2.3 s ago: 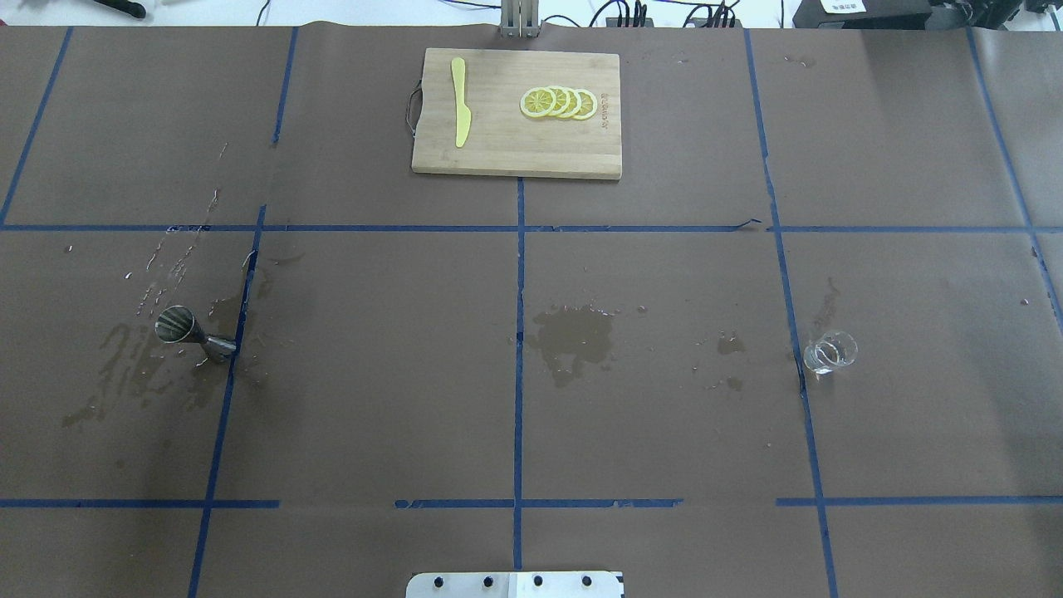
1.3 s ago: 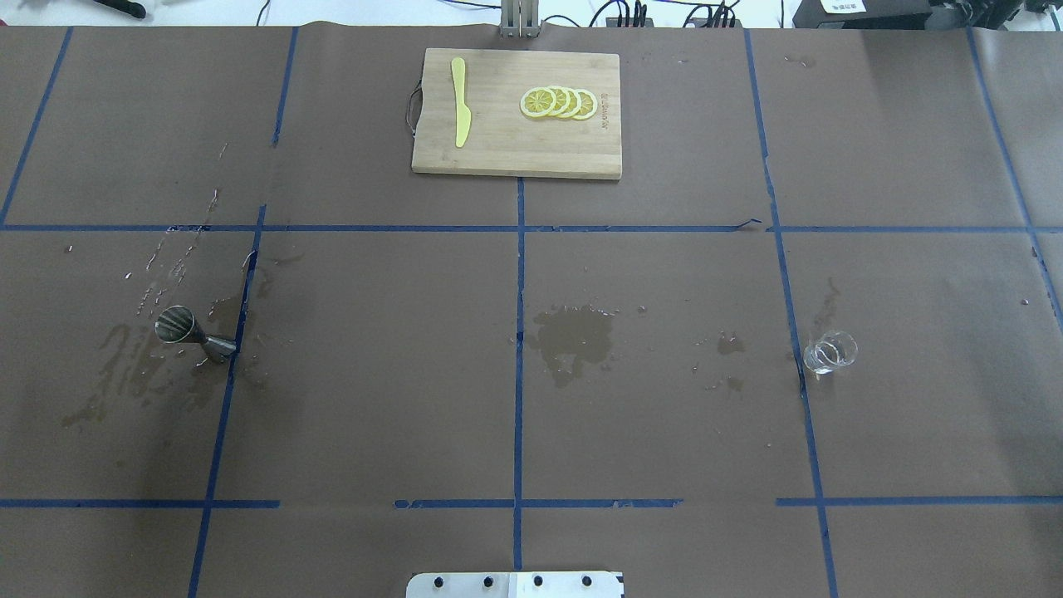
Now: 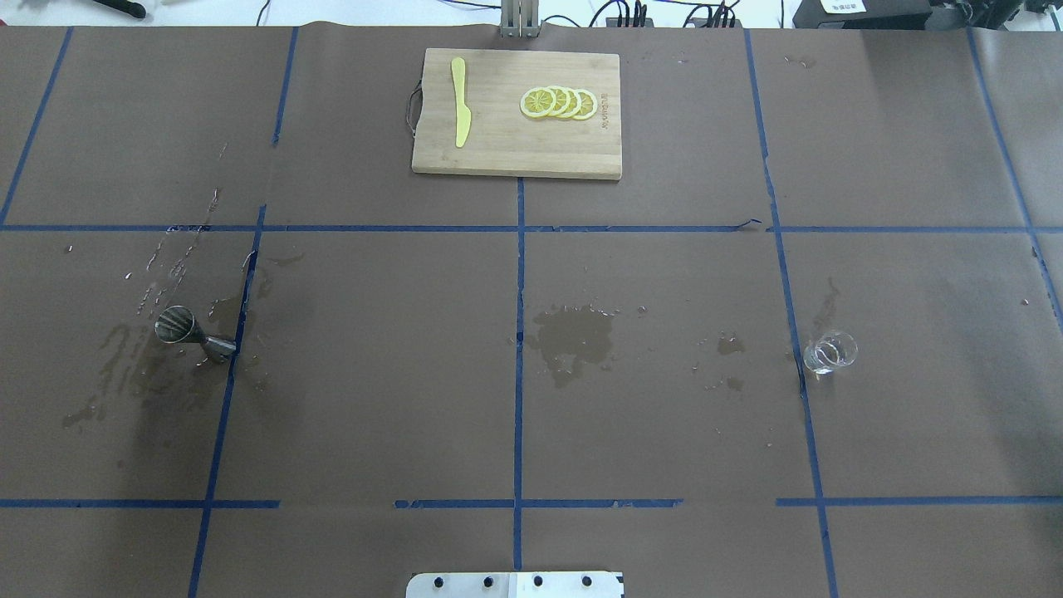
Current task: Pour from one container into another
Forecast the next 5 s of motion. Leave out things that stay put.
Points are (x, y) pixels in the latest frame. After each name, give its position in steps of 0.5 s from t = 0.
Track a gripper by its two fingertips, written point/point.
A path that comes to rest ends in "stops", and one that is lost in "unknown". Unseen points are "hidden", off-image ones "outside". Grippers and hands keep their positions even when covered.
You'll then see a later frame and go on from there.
robot's left gripper: outside (1, 160)/(46, 195) (115, 189)/(166, 215) (131, 230)/(190, 252) (148, 275)/(209, 292) (161, 307)/(220, 323) (177, 328)/(235, 343) (189, 335)/(241, 347) (186, 332)/(238, 343) (192, 330)/(235, 338) (198, 329)/(230, 335)

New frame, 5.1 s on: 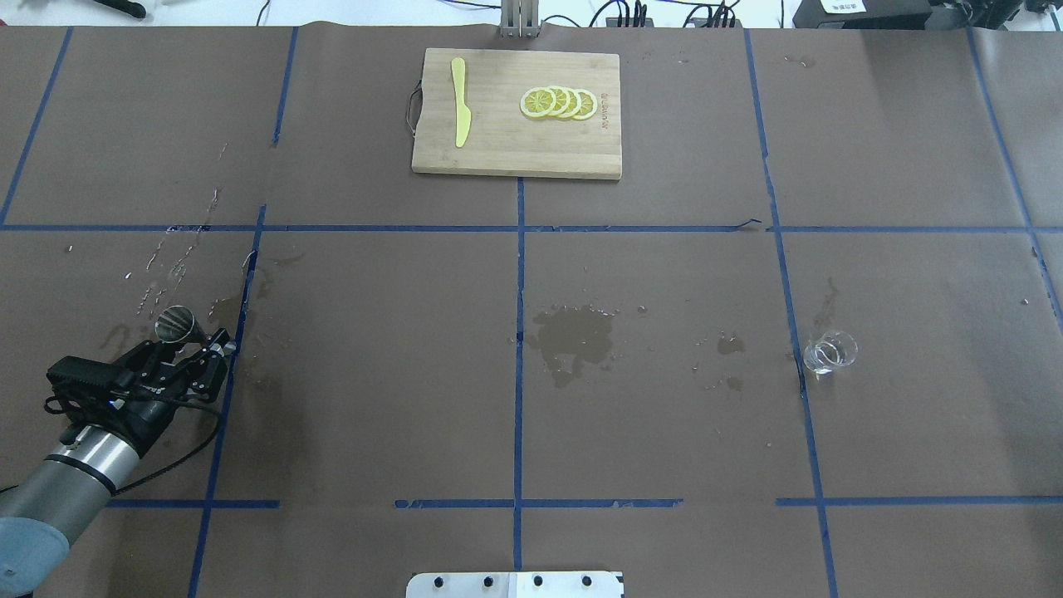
steel jigger: (194, 334) (192, 331) (187, 327) (182, 324) (218, 329) (294, 328) (386, 313) (483, 281) (497, 282) (507, 285) (517, 288)
robot's left gripper: (198, 329)/(230, 335) (202, 329)/(226, 333) (205, 328)/(217, 330) (200, 322)/(212, 326) (237, 330)/(248, 339) (308, 330)/(315, 343) (409, 316)/(412, 332) (497, 288)/(501, 303) (519, 287)/(523, 302) (525, 297)/(528, 312) (524, 299)/(528, 314)
robot's right gripper: outside outside outside outside outside outside outside outside outside (987, 234)/outside (895, 251)/(970, 268)

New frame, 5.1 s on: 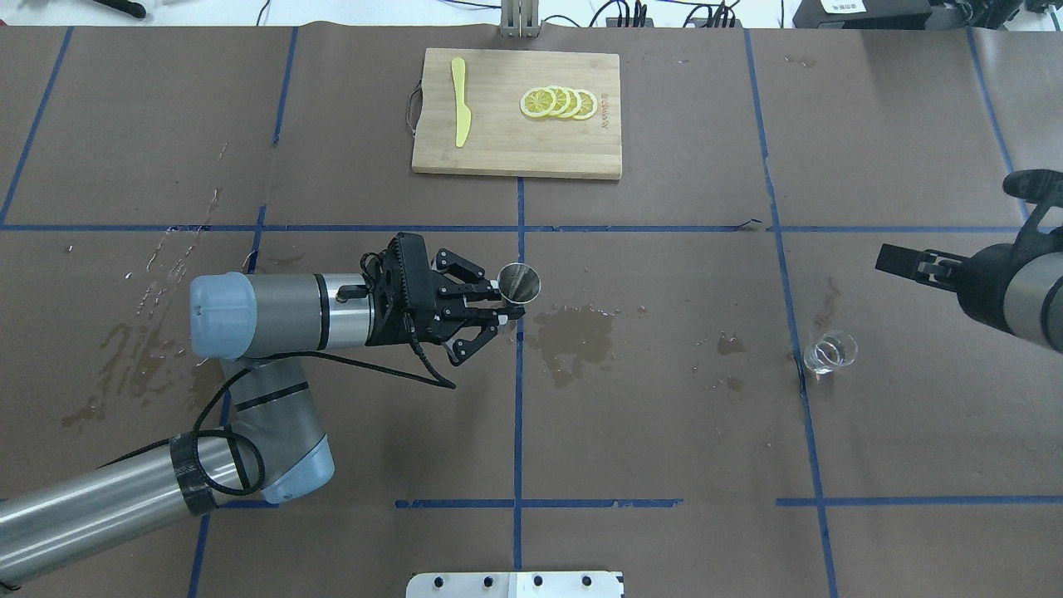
small clear glass cup: (829, 352) (829, 352) (829, 352) (829, 352) (829, 352) (829, 353) (831, 354) (834, 355) (834, 352) (826, 341) (810, 331)
robot's right gripper: (885, 254)/(960, 271) (832, 289)/(906, 298) (813, 308)/(883, 313) (809, 329)/(876, 333) (801, 337)/(867, 340) (789, 342)/(851, 346) (798, 341)/(851, 344) (805, 339)/(846, 341) (807, 336)/(840, 338) (797, 323)/(832, 324) (781, 314)/(818, 311)

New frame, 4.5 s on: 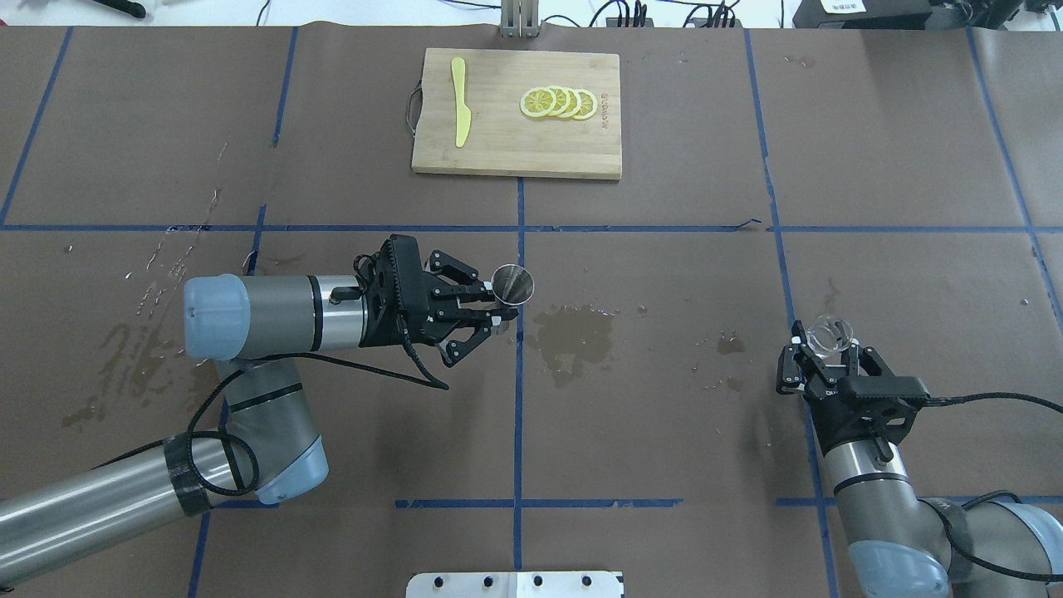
steel jigger: (512, 291) (504, 294) (505, 298) (509, 304) (515, 310) stops
small clear glass cup: (826, 341) (809, 330) (755, 304) (696, 273) (644, 251) (614, 264) (592, 271) (577, 280) (574, 284) (566, 282) (558, 282)
robot's left gripper: (518, 301)/(521, 315) (510, 303)/(514, 318) (509, 306)/(513, 321) (515, 315)/(519, 330) (520, 321)/(523, 335) stops
robot's right gripper: (797, 323)/(832, 324) (781, 314)/(818, 310) (730, 289)/(769, 280) (666, 259)/(705, 249) (615, 236)/(655, 224) (594, 253)/(633, 240) (575, 260)/(614, 245) (562, 271)/(600, 254) (564, 274)/(599, 256) (557, 274)/(591, 253) (553, 273)/(584, 251)

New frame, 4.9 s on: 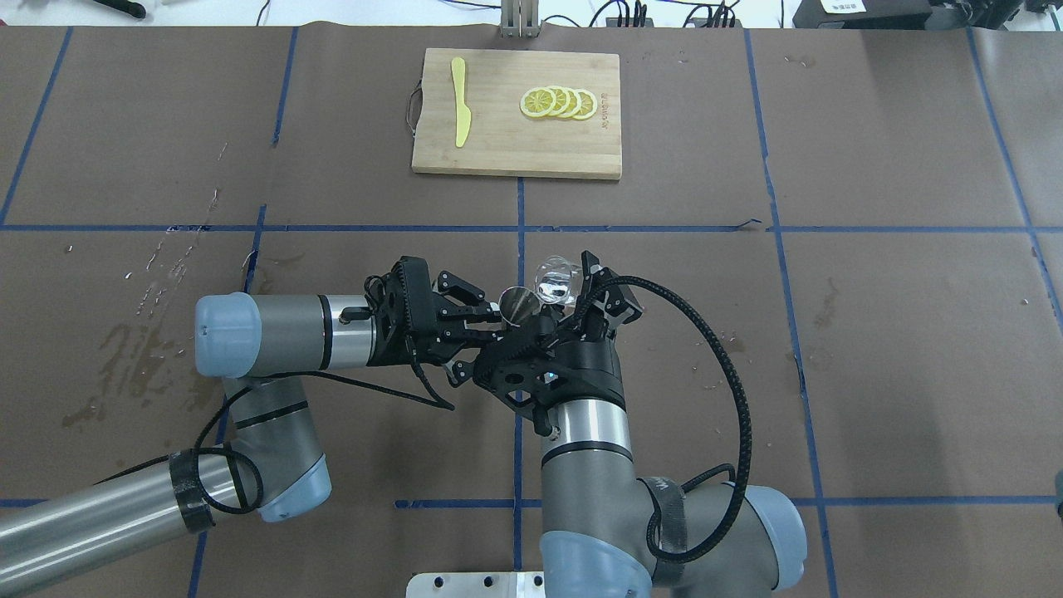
steel jigger: (518, 311) (520, 311) (520, 311) (520, 311) (520, 311) (520, 311) (519, 308) (514, 301) (494, 285) (426, 282) (320, 288)
small clear glass cup: (558, 282) (556, 277) (556, 272) (557, 270) (557, 265) (558, 260) (597, 240) (627, 224) (638, 218) stops
robot's left gripper: (523, 322)/(526, 336) (525, 321)/(528, 336) (525, 321)/(528, 336) (525, 321)/(528, 336) (525, 321)/(528, 336) (525, 321)/(528, 336) (524, 320)/(527, 334) (521, 317)/(524, 331) (502, 294)/(506, 309) (438, 292)/(441, 307) (340, 295)/(343, 310)
robot's right gripper: (554, 274)/(586, 252) (558, 267)/(581, 241) (559, 263)/(576, 235) (563, 261)/(576, 233) (560, 253)/(577, 223) (558, 252)/(586, 223) (587, 229)/(622, 204) (622, 214)/(661, 192) stops

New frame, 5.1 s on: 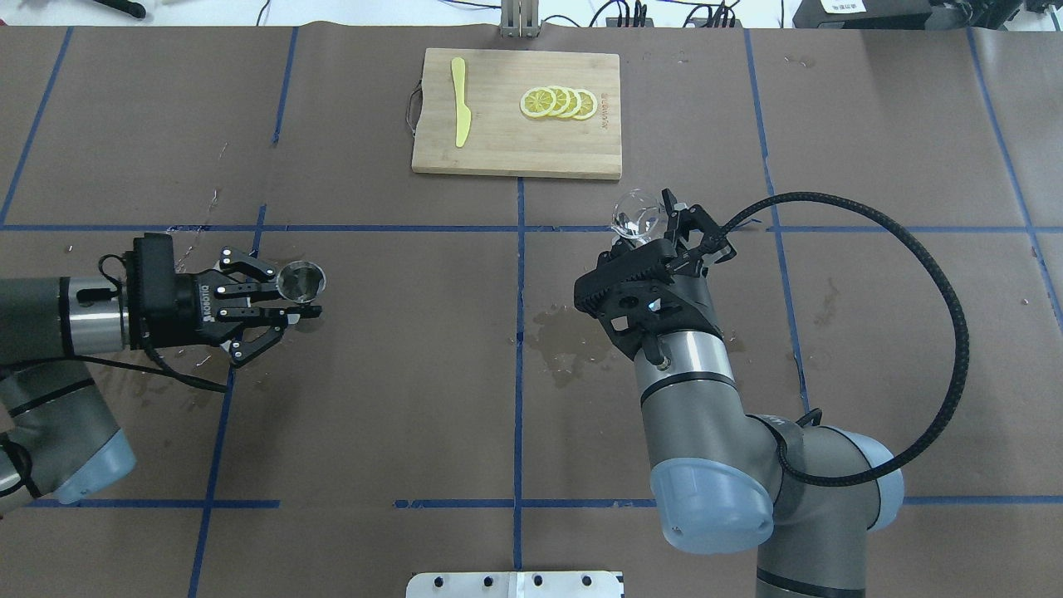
steel jigger: (302, 289) (193, 321) (126, 311) (129, 323) (128, 341) (114, 336) (113, 336) (133, 344) (158, 355) (170, 361) (172, 362)
robot's left gripper: (321, 298)/(323, 313) (217, 331)/(219, 346) (155, 314)/(160, 327) (154, 326)/(160, 338) (157, 344)/(164, 355) (141, 336)/(150, 345) (133, 331)/(144, 338) (149, 340)/(159, 347) (180, 351)/(191, 358) (199, 365)/(209, 373) (197, 364)/(206, 372)

